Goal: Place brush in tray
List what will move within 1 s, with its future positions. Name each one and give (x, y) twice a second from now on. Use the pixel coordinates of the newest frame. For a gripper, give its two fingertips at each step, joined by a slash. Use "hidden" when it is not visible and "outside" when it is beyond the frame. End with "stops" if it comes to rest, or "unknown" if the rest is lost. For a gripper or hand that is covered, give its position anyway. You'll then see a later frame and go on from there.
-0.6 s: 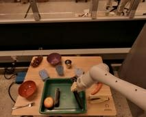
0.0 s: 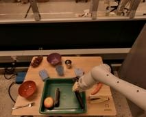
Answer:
black brush: (78, 93) (75, 93) (76, 93)
robot gripper: (73, 90)/(79, 91) (70, 90)/(76, 91) (70, 91)/(77, 92)

